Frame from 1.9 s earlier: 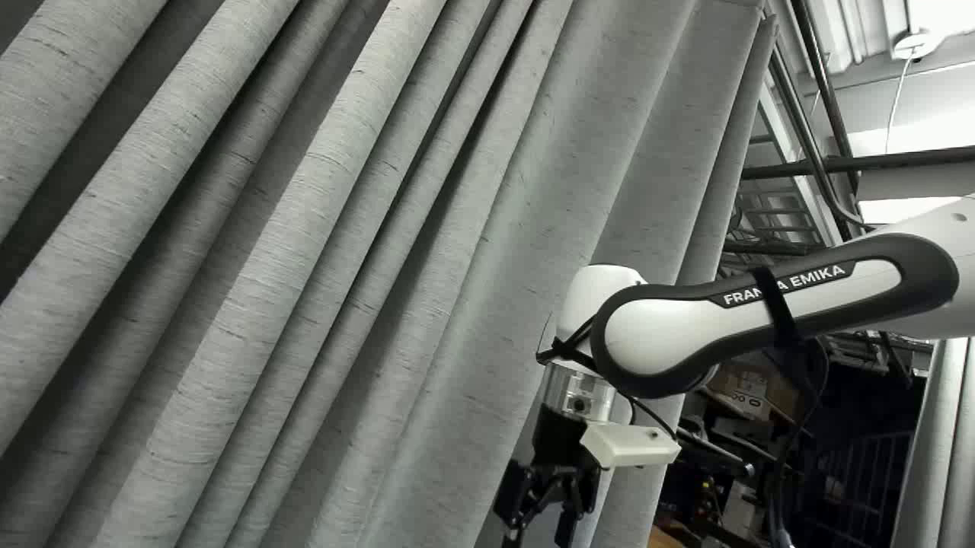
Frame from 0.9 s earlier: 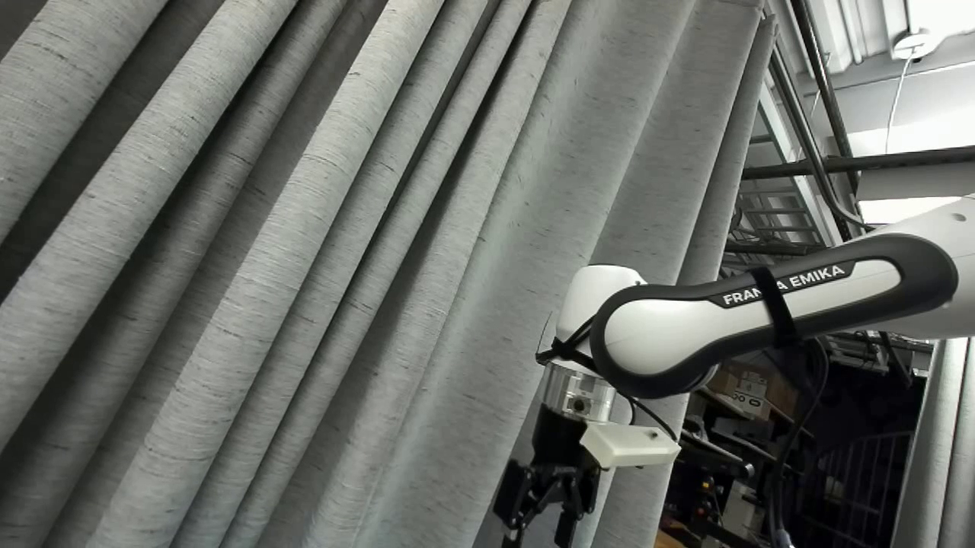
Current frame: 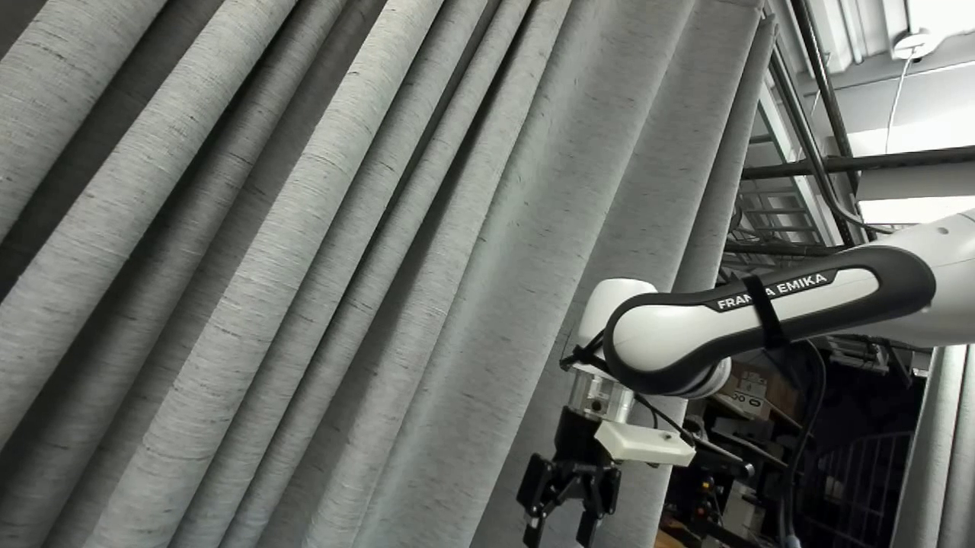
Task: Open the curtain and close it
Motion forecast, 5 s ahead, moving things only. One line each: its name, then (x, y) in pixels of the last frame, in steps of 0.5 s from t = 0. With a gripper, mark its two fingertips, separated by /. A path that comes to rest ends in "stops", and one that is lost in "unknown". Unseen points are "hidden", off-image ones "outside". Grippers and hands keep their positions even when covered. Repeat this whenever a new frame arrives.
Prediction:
gripper: (581, 542)/(532, 544) (618, 537)/(570, 530) (650, 543)/(601, 529) (646, 543)/(597, 529) outside/(607, 540) (684, 546)/(636, 530) (695, 500)/(652, 486) (681, 465)/(644, 450) (677, 462)/(641, 446) (675, 458)/(639, 442) (673, 428)/(639, 415)

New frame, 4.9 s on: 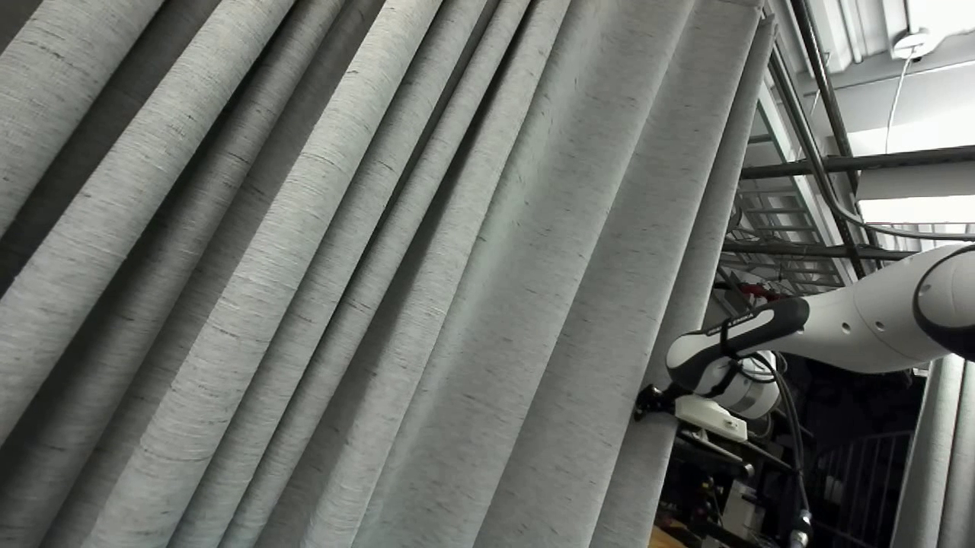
grey fabric curtain: (366, 265) (364, 265) (361, 263) (359, 263) (356, 263) (351, 260) (334, 254) (315, 249) (292, 244) (255, 237) (220, 237)
gripper: (673, 431)/(639, 418) (676, 408)/(643, 396) (682, 377)/(651, 361) (671, 360)/(653, 351) (657, 356)/(655, 355) (637, 347)/(637, 347) (578, 311)/(578, 310) (549, 274)/(548, 274) (507, 221)/(506, 221) (452, 158)/(450, 158) (402, 60)/(401, 60)

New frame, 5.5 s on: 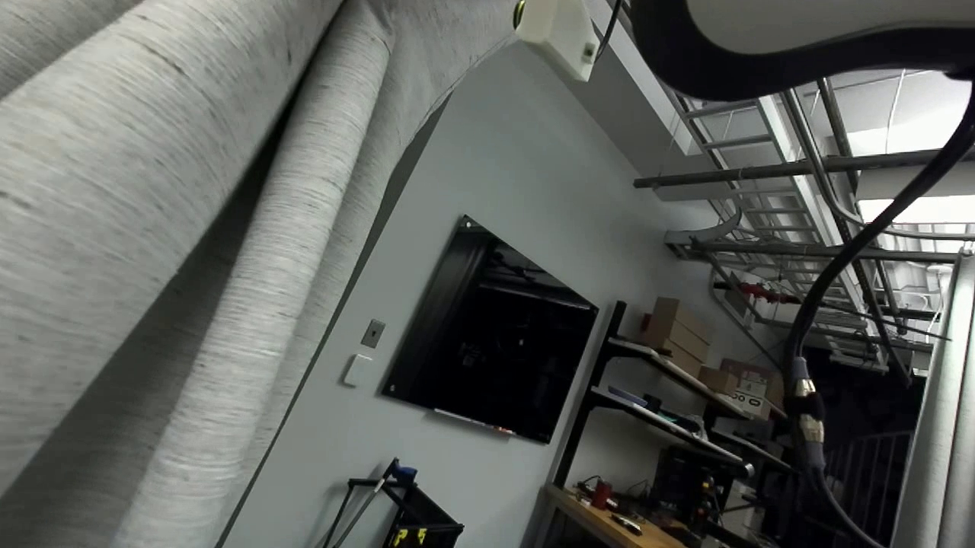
grey fabric curtain: (187, 236) (188, 245) (193, 256) (195, 252) (203, 248) (218, 249) (233, 250) (259, 254) (276, 256) stops
gripper: outside outside (358, 62)/(356, 62) (374, 105)/(372, 105) (390, 139)/(389, 139) (406, 165)/(402, 166) (418, 195)/(386, 201) (437, 224)/(389, 240) (477, 260)/(428, 281) (496, 265)/(445, 288) (492, 267)/(441, 289)

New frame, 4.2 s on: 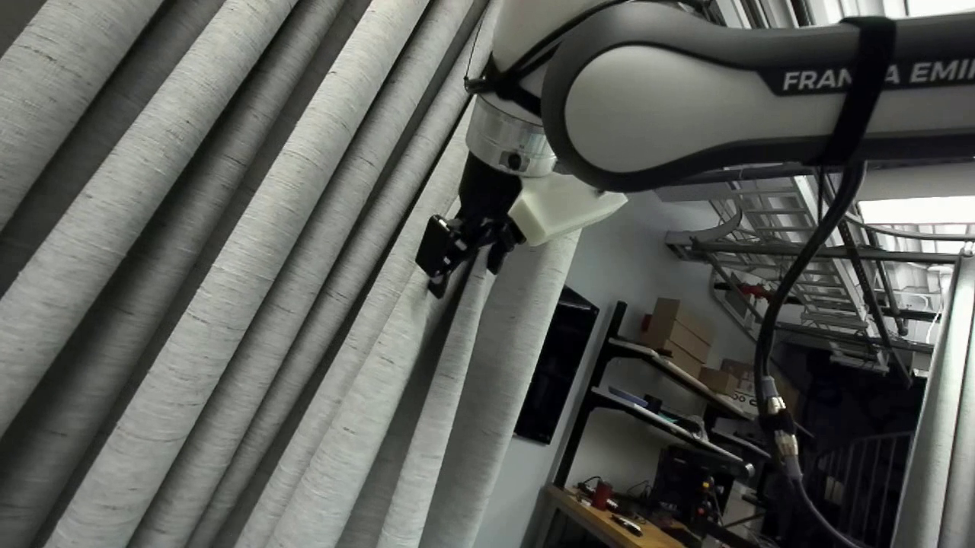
gripper: (490, 268)/(439, 289) (493, 267)/(442, 289) (492, 267)/(442, 289) (506, 295)/(454, 315) (538, 335)/(480, 351) (667, 447)/(604, 460) (729, 498)/(656, 512) (723, 497)/(650, 510) (656, 469)/(591, 463) (592, 437)/(543, 426) (589, 431)/(543, 425)

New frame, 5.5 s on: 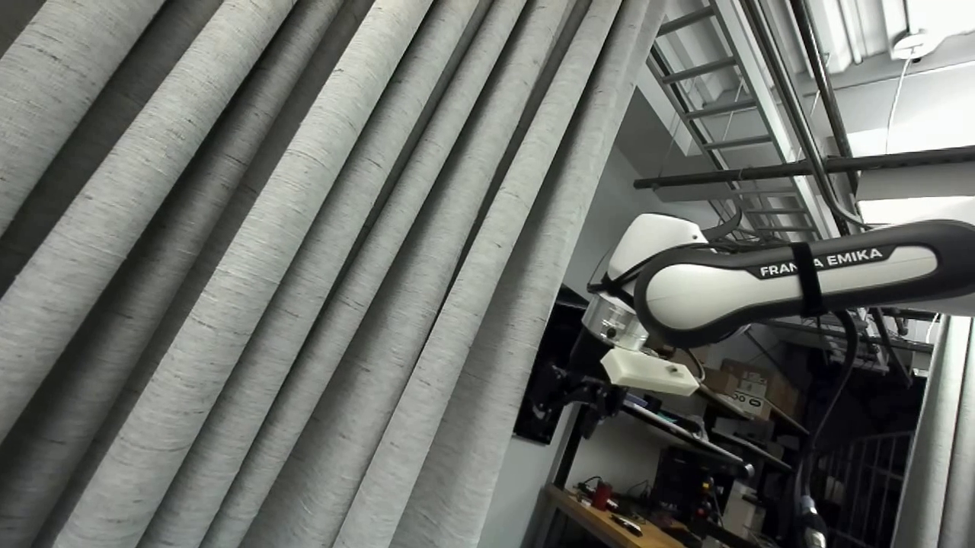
grey fabric curtain: (285, 259) (284, 257) (280, 256) (277, 256) (277, 256) (277, 256) (278, 256) (282, 257) (295, 258) (323, 262) (347, 265)
gripper: (583, 432)/(538, 429) (543, 404)/(506, 400) (529, 358)/(495, 350) (540, 299)/(509, 288) (547, 261)/(521, 250) (527, 255)/(519, 252) (522, 258)/(522, 258) (538, 280)/(537, 280) (577, 297)/(577, 297) (622, 318)/(622, 318) (668, 341)/(668, 341)

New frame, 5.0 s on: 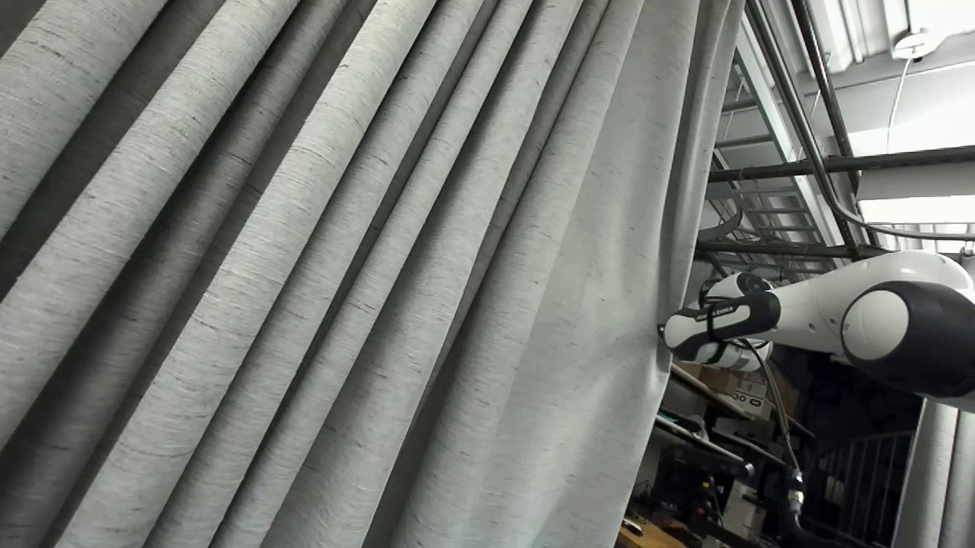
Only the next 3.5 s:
grey fabric curtain: (347, 265) (364, 270) (377, 271) stops
gripper: (668, 341)/(668, 341) (711, 356)/(711, 356) (750, 369)/(750, 369) (762, 370)/(762, 370) (751, 370)/(751, 370) stops

